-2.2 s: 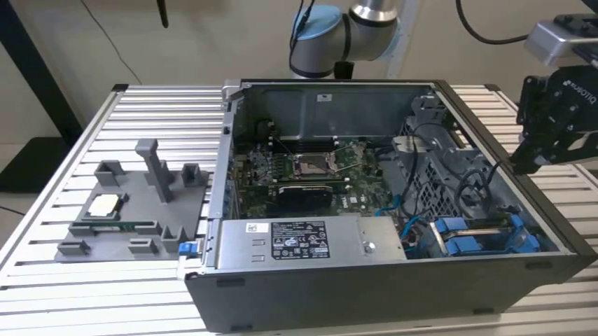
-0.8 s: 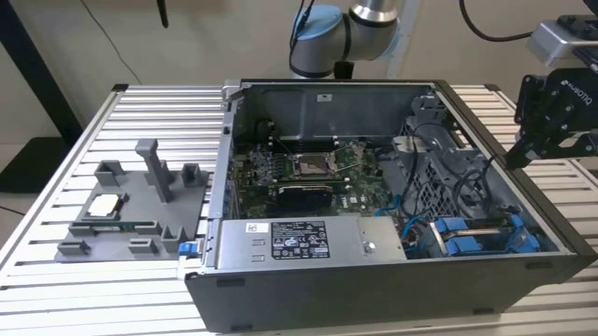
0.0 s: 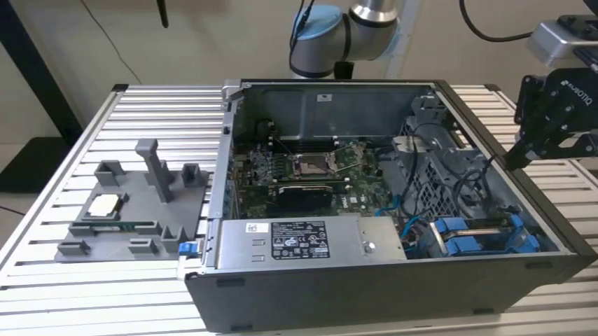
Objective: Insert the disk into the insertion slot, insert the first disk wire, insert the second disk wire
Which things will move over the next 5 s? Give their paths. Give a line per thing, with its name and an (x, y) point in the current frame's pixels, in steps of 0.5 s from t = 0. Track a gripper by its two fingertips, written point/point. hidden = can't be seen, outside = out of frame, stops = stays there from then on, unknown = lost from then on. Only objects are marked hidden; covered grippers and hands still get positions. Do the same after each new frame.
black disk cable: (486, 172) (483, 172) (479, 173) (473, 174) (468, 175) (466, 178) (462, 181) (461, 183) stops
gripper: (513, 161)/(515, 164) (508, 163)/(510, 167) (503, 164)/(505, 168) (494, 166)/(496, 169) (487, 169)/(490, 173) (488, 173)/(490, 177) (481, 176)/(483, 180) (476, 179)/(478, 182) (476, 180)/(478, 184) (473, 181)/(475, 184) (471, 183)/(473, 187)

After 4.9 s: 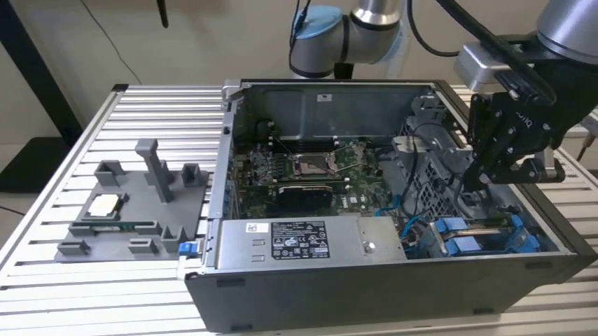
gripper: (470, 183)/(473, 187) (474, 187)/(476, 191) (478, 191)/(480, 195) (481, 196)/(483, 200) (483, 198)/(485, 202) (483, 200)/(485, 204) (482, 200)/(485, 204) (482, 200)/(485, 204) (481, 203)/(483, 207) stops

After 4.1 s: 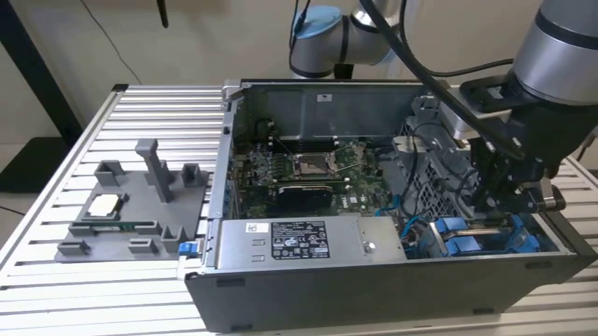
gripper: (481, 203)/(483, 207) (482, 205)/(485, 209) (484, 207)/(486, 211) (484, 209)/(486, 213) (484, 210)/(486, 214) (483, 211)/(486, 215) (482, 214)/(484, 218) (481, 215)/(483, 219) (481, 215)/(483, 219) (481, 209)/(487, 218) (490, 198)/(496, 207)

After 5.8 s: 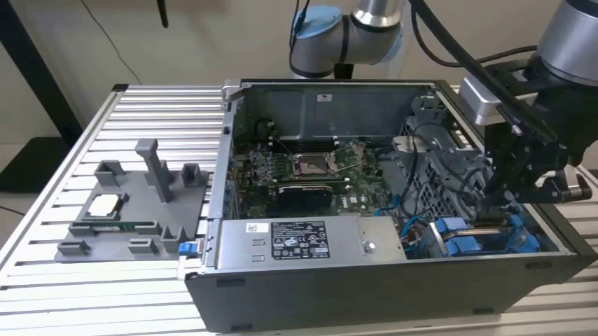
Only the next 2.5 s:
gripper: (493, 193)/(500, 202) (490, 195)/(496, 204) (489, 193)/(496, 202) (493, 186)/(500, 195) (497, 189)/(498, 189) (497, 189)/(498, 189)

